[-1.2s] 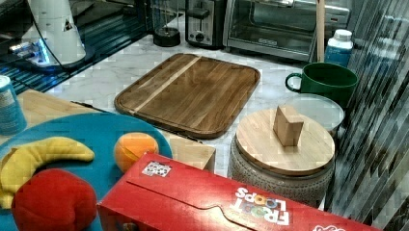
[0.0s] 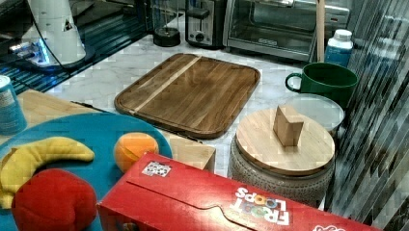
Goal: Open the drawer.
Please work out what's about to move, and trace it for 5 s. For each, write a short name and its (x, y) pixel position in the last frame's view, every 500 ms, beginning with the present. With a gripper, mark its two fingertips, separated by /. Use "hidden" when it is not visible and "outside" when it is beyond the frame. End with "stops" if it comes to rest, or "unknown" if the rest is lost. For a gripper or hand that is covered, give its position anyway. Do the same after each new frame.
wooden drawer with black handle: (93, 171) (93, 171) (93, 171) (93, 171) (93, 171) (93, 171) (93, 171) (93, 171) (93, 171) (110, 153) (127, 136)
black robot gripper: outside outside (157, 54)/(185, 41) (131, 80)/(164, 66) (128, 100)/(161, 87) (131, 119)/(163, 107) (132, 130)/(164, 118) (132, 128)/(163, 116) (132, 126)/(163, 115) (149, 115)/(176, 104) (166, 104)/(190, 94)

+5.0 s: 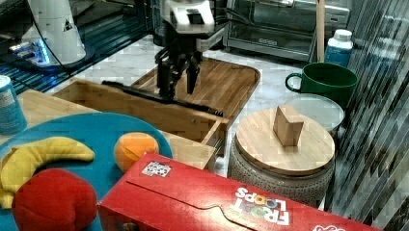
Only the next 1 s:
wooden drawer with black handle: (127, 136) (153, 111) (154, 110)
black robot gripper: (166, 104)/(190, 94) (189, 86)/(207, 79) (189, 86)/(208, 77)

